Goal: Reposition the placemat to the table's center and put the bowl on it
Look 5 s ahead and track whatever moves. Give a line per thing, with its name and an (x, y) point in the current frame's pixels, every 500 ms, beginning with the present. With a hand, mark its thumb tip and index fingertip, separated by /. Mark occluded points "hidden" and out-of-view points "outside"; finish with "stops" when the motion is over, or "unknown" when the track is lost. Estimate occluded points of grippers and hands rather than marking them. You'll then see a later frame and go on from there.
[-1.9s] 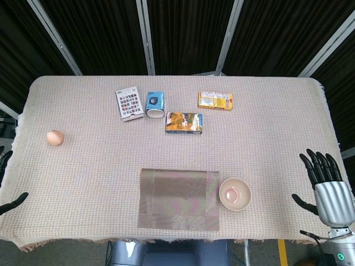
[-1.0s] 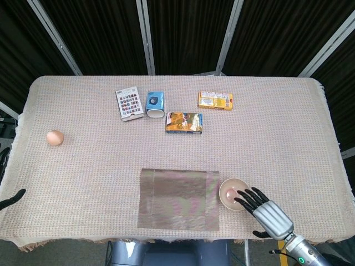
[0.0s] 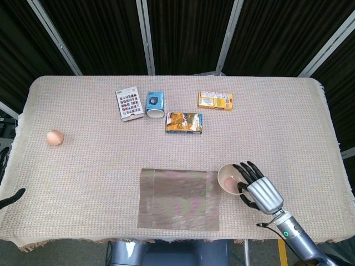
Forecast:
beige bowl: (234, 180) (269, 142) (286, 140) (284, 144) (283, 147) stops
left robot hand: (24, 189)/(8, 147) (26, 189)/(11, 148) (33, 190)/(22, 150) (62, 199)/(66, 163) (96, 212)/(110, 187) (125, 227)/(141, 215) (132, 228)/(146, 219) (135, 227)/(148, 219) (138, 227)/(149, 221) (142, 225)/(148, 221) (149, 203)/(153, 203)
right robot hand: (241, 195)/(240, 192) (271, 157)/(271, 153) (287, 156)/(289, 147) (288, 172)/(293, 144) (291, 186)/(298, 147) (296, 192)/(304, 153) (297, 192)/(305, 152) (297, 191)/(306, 151) (298, 191)/(307, 151) stops

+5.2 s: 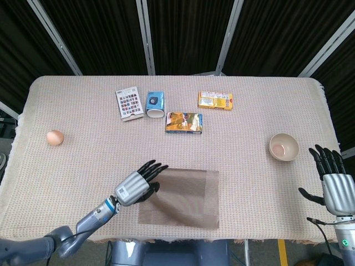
brown woven placemat: (179, 198) (179, 182) (174, 172) (174, 170) (174, 170) (174, 170) (174, 170) (173, 169) (173, 168) (181, 181) (201, 185)
left robot hand: (153, 191)/(156, 190) (148, 130)/(150, 129) (115, 124)/(118, 124) (89, 143)/(88, 106) (56, 161)/(46, 120) (36, 174)/(21, 132) (37, 174)/(23, 132) (38, 174)/(24, 133) (39, 175)/(25, 133) (39, 175)/(26, 134) (42, 175)/(29, 134)
right robot hand: (299, 188)/(309, 149) (303, 186)/(314, 146) (300, 188)/(307, 149) (272, 200)/(266, 163) (242, 212)/(222, 182) (227, 217)/(204, 190) (220, 214)/(197, 188) (216, 210)/(197, 191) (212, 206)/(201, 196) (217, 207)/(211, 203) (240, 193)/(235, 187)

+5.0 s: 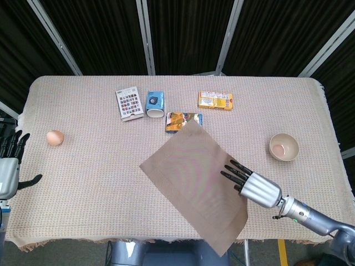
brown woven placemat: (201, 185) (207, 165) (211, 161) (211, 161) (211, 161) (211, 161) (211, 161) (211, 161) (212, 161) (214, 161) (216, 161)
left robot hand: (42, 175)/(29, 134) (41, 175)/(30, 134) (53, 175)/(47, 135) (100, 176)/(114, 145) (133, 182)/(151, 160) (147, 184)/(164, 167) (154, 185)/(170, 171) (150, 184)/(167, 169) (153, 184)/(168, 171) (155, 184)/(169, 174) (158, 184)/(169, 177)
right robot hand: (240, 193)/(235, 187) (240, 158)/(237, 154) (260, 145)/(240, 119) (275, 162)/(276, 124) (290, 190)/(300, 150) (292, 188)/(302, 149) (296, 186)/(308, 146) (297, 185)/(310, 146) (297, 185)/(311, 145) stops

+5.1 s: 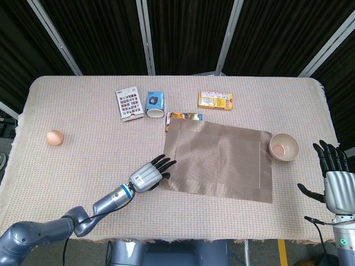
brown woven placemat: (217, 161) (215, 162) (215, 164) (200, 174) (186, 181) (180, 183) stops
left robot hand: (159, 183)/(169, 177) (163, 181)/(167, 180) (165, 187)/(169, 186) (150, 200)/(154, 199) (134, 208)/(138, 206) (120, 213)/(131, 196) (91, 207)/(101, 171) (45, 185)/(33, 144) (33, 183)/(17, 142) stops
right robot hand: (298, 184)/(313, 144) (298, 183)/(314, 144) (297, 184)/(313, 144) (296, 186)/(314, 145) (297, 187)/(315, 146) (297, 188)/(315, 146) (297, 188)/(313, 147) (295, 187)/(305, 147) (288, 178)/(291, 144) (280, 169)/(281, 151) (273, 160)/(275, 156)

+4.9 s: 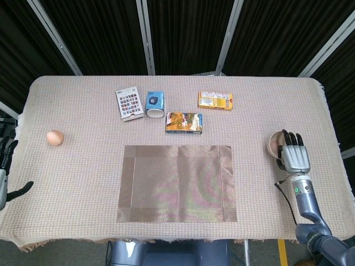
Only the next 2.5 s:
beige bowl: (282, 146) (258, 142) (206, 162) (182, 174) stops
right robot hand: (277, 160)/(280, 156) (255, 158)/(256, 155) (211, 175)/(208, 170) (190, 187)/(176, 175) (213, 184)/(191, 159) (241, 175)/(225, 141)

